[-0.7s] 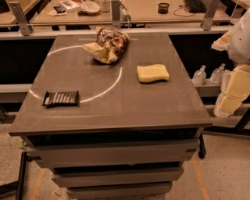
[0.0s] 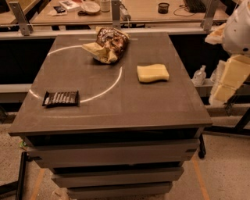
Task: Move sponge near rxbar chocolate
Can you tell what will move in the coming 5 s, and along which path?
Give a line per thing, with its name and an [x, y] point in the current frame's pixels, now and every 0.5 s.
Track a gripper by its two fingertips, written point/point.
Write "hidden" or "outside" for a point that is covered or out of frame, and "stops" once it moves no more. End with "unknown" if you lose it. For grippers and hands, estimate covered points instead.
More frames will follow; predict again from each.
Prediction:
yellow sponge: [153, 73] [153, 73] [153, 73] [153, 73] [153, 73] [153, 73] [153, 73] [153, 74] [152, 74] [152, 74] [145, 74]
robot gripper with tan fingers: [206, 40]/[214, 104] [195, 35]/[203, 92] [185, 31]/[191, 80] [174, 29]/[181, 72] [164, 34]/[174, 73] [155, 40]/[167, 75] [150, 47]/[162, 80] [149, 54]/[159, 83] [149, 62]/[156, 83] [149, 67]/[154, 82] [142, 67]/[147, 81]

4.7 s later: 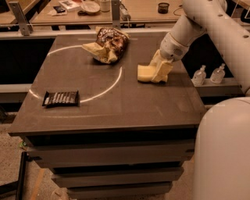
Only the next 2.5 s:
yellow sponge: [152, 74] [142, 74] [131, 73] [118, 75] [101, 81] [88, 83]
robot gripper with tan fingers: [150, 68]/[154, 81] [138, 67]/[144, 81] [127, 67]/[133, 81] [114, 68]/[121, 84] [98, 75]/[104, 90] [85, 76]/[92, 92]

